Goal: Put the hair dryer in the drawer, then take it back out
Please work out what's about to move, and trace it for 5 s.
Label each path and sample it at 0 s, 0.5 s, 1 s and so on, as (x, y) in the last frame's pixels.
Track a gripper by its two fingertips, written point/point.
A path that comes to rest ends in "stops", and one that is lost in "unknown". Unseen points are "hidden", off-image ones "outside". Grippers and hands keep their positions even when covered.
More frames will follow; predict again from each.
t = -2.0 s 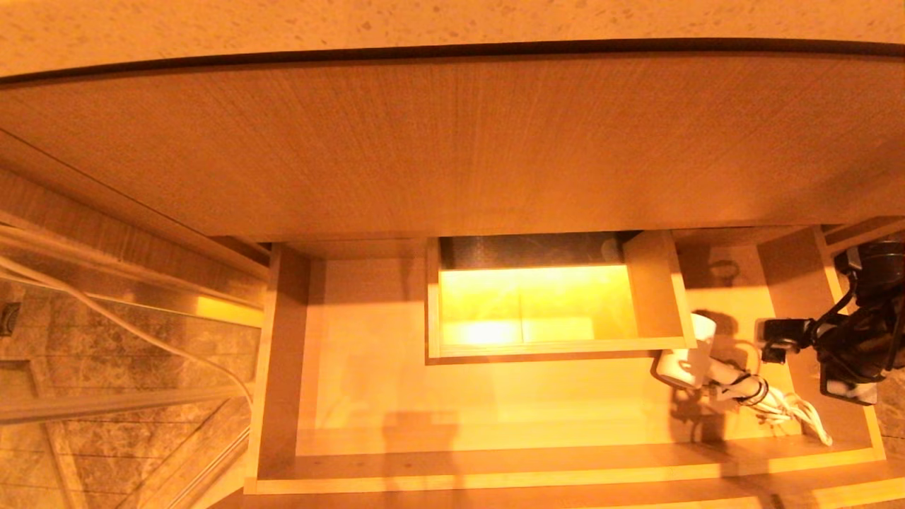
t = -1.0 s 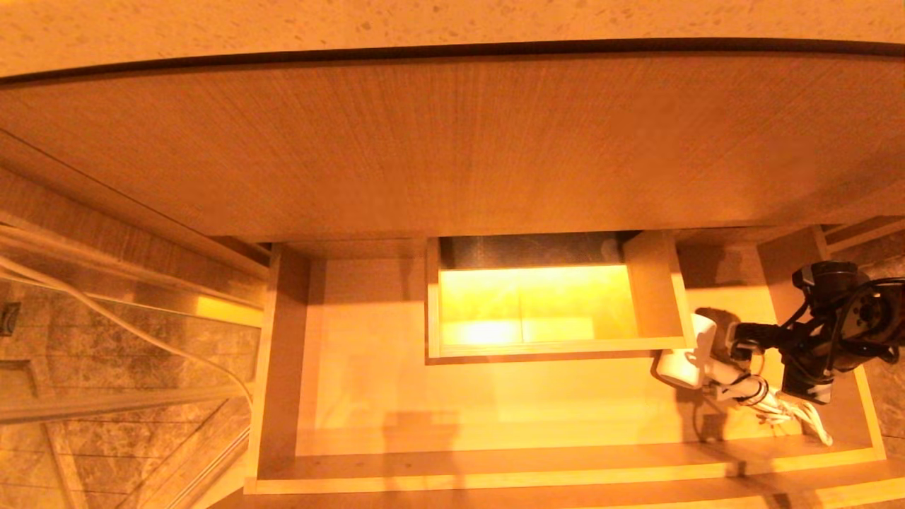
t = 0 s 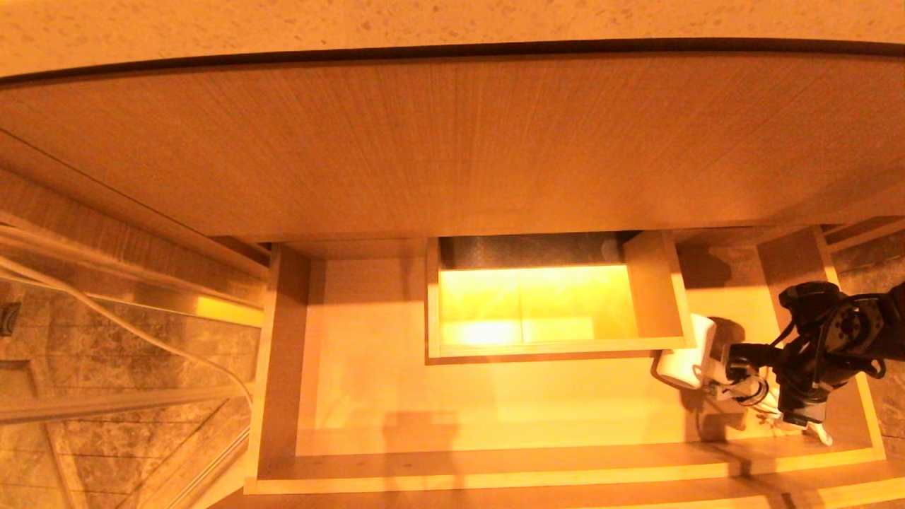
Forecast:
white hair dryer: (710, 368) (710, 368) (710, 368) (710, 368) (710, 368) (709, 367) (708, 366) (711, 359) (711, 349) stops
robot's right gripper: (783, 418)/(787, 363) (780, 424)/(786, 370) (769, 412)/(779, 361) (764, 410)/(775, 359) (761, 413)/(773, 363) (754, 411)/(766, 362) (755, 397)/(762, 373) (758, 378)/(764, 358) (771, 347)/(771, 345) (783, 341)/(783, 340) (791, 365)/(796, 342)

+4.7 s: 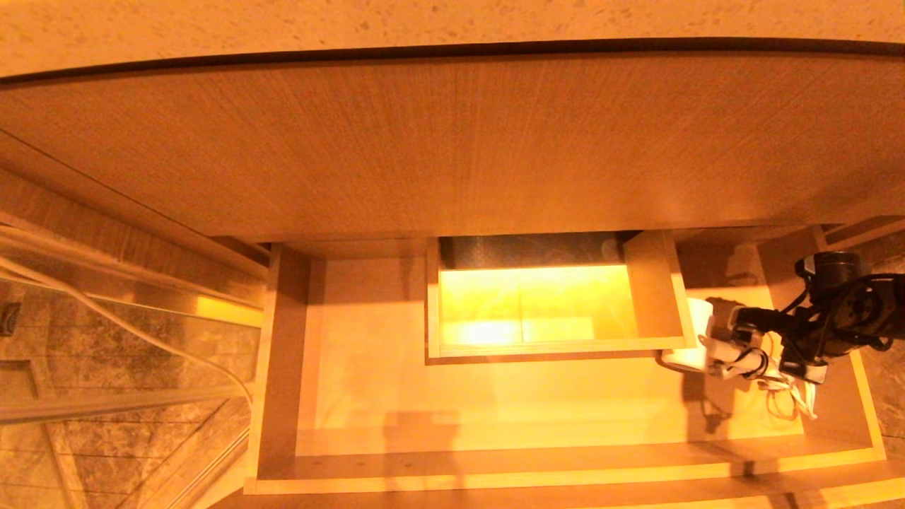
white hair dryer: (711, 348) (711, 348) (711, 349) (711, 349) (711, 350) (711, 351) (711, 349) (711, 344) (712, 339) (723, 343) (760, 377)
robot's right gripper: (788, 347)/(788, 346) (790, 372)/(796, 340) (803, 401)/(811, 353) (805, 413)/(813, 360) (797, 416)/(807, 362) (794, 410)/(803, 369) (797, 385)/(797, 383) (804, 362)/(805, 360) (819, 347)/(820, 346) (847, 350)/(847, 348) (893, 368)/(893, 367)

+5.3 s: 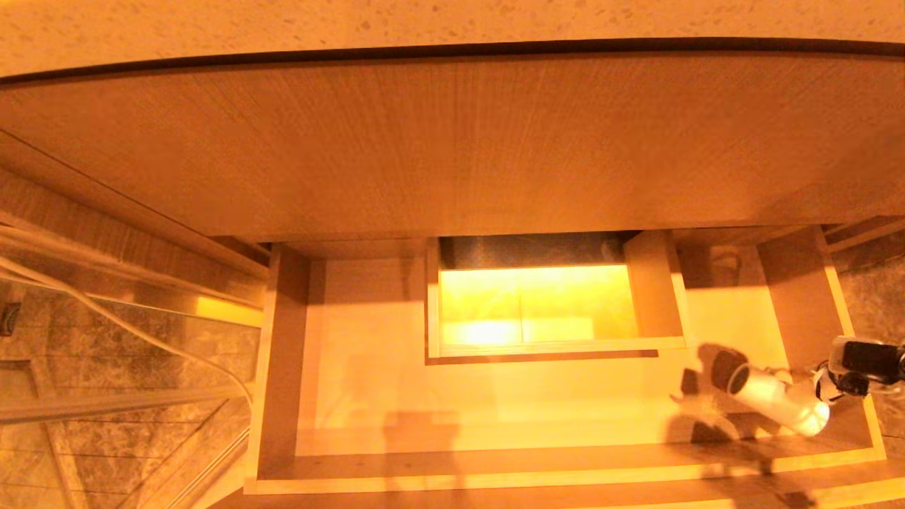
white hair dryer: (783, 399) (807, 386) (832, 374) (857, 361) (894, 342) hidden hidden hidden hidden hidden hidden

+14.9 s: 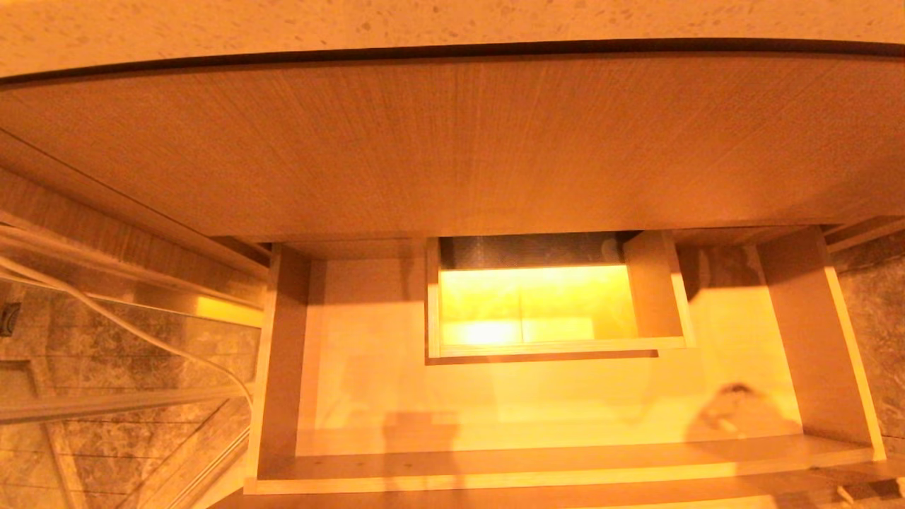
wooden drawer: (557, 370) (557, 370) (557, 370) (557, 370) (557, 370) (557, 370) (557, 364) (554, 342) (551, 302) (547, 262) (544, 238)
robot's right gripper: outside outside outside outside outside outside outside outside outside (886, 349)/(888, 349) (882, 318)/(884, 317)

